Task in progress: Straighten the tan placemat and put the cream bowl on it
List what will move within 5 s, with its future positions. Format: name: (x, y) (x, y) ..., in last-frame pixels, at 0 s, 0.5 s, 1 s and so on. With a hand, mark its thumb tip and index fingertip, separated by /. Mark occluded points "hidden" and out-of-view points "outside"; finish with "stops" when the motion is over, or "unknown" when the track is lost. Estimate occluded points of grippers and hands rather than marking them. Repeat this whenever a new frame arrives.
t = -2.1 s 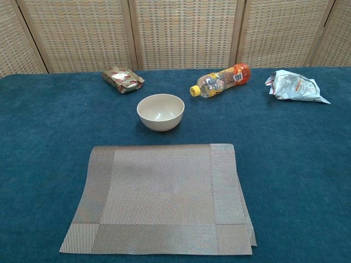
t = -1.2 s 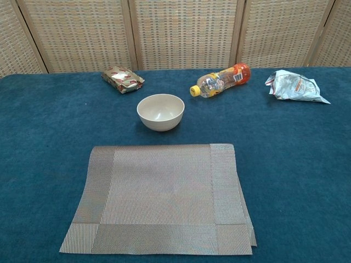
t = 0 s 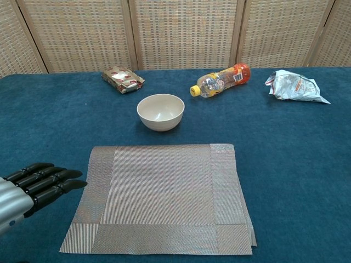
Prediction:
tan woven placemat: (162, 198) (162, 198) (163, 198) (168, 192) (168, 192) (168, 193) (168, 193) (168, 192) (168, 190) (167, 167) (165, 157)
left robot hand: (30, 262)/(87, 184) (48, 259)/(100, 182) (64, 255)/(112, 187) (78, 238)/(115, 192) (80, 236)/(108, 207) (83, 230)/(104, 208) (84, 224)/(94, 213) (84, 218)/(83, 215) (92, 170)/(89, 168) (102, 102)/(99, 99) (101, 77)/(103, 58)

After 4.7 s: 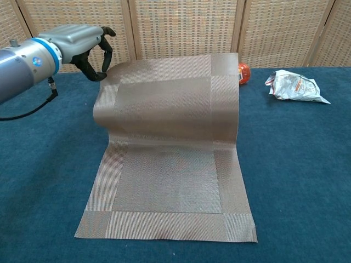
tan woven placemat: (167, 152) (164, 161) (161, 167) (161, 167) (161, 167) (161, 167) (161, 167) (161, 167) (161, 167) (156, 165) (156, 164)
left robot hand: (106, 75)/(104, 72) (97, 78)/(103, 50) (68, 88)/(81, 37) (33, 98)/(48, 38) outside outside outside outside outside outside outside
right robot hand: outside outside outside outside outside (326, 213)/(296, 135) (284, 237)/(243, 158) (261, 245)/(221, 168) (245, 244)/(210, 168) (228, 213)/(203, 164) (230, 208)/(217, 180)

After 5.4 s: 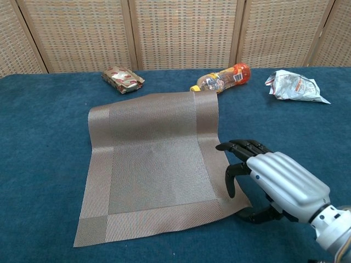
tan woven placemat: (156, 164) (157, 164) (173, 169) (213, 170) (253, 164) (272, 159) (276, 159) stops
left robot hand: outside outside outside outside outside outside outside outside outside (92, 142)/(130, 81) (131, 158)/(171, 107)
right robot hand: (235, 211)/(232, 197) (236, 205)/(236, 197) (266, 197)/(267, 192) (313, 173)/(313, 167) (343, 141)/(343, 136) outside outside outside outside outside outside

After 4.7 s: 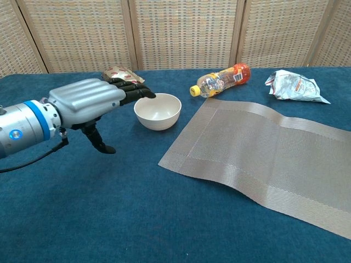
tan woven placemat: (276, 159) (276, 159) (276, 159) (276, 159) (279, 158) (280, 157) (280, 158) (272, 162) (256, 170) (239, 178) (226, 185)
cream bowl: (157, 111) (157, 111) (160, 111) (158, 112) (157, 112) (157, 112) (157, 112) (157, 112) (153, 113) (146, 117) (135, 122)
left robot hand: (115, 151)/(156, 96) (141, 162)/(180, 115) (153, 168)/(197, 124) (158, 167)/(202, 125) (169, 164)/(210, 130) (178, 160)/(196, 147) (177, 158)/(182, 155) (166, 163)/(171, 162) (144, 177)/(149, 175) (121, 192)/(127, 191) (102, 207)/(109, 205)

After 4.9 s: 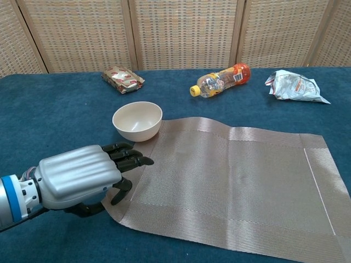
tan woven placemat: (229, 184) (217, 189) (212, 195) (213, 198) (214, 202) stops
cream bowl: (138, 122) (126, 125) (116, 130) (109, 140) (104, 148) (103, 151) stops
left robot hand: (105, 205)/(113, 204) (88, 213)/(95, 211) (78, 225)/(87, 224) (81, 244)/(90, 242) (85, 261)/(93, 259) (75, 262)/(115, 245) (46, 252)/(131, 200) (40, 198)/(96, 145) (68, 161)/(97, 131) (82, 163)/(104, 140) (76, 168)/(96, 147)

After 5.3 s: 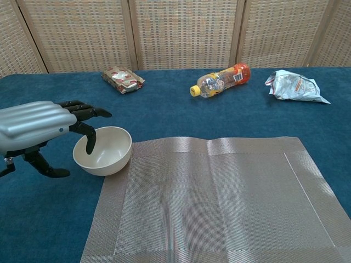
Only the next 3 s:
cream bowl: (103, 151) (103, 151) (107, 149) (125, 146) (182, 165) (196, 167) (188, 167)
left robot hand: (70, 173)/(89, 154) (86, 176)/(97, 161) (98, 174)/(96, 166) (117, 172)/(114, 165) (170, 195)/(167, 185) (175, 200)/(190, 182) (155, 196)/(185, 167)

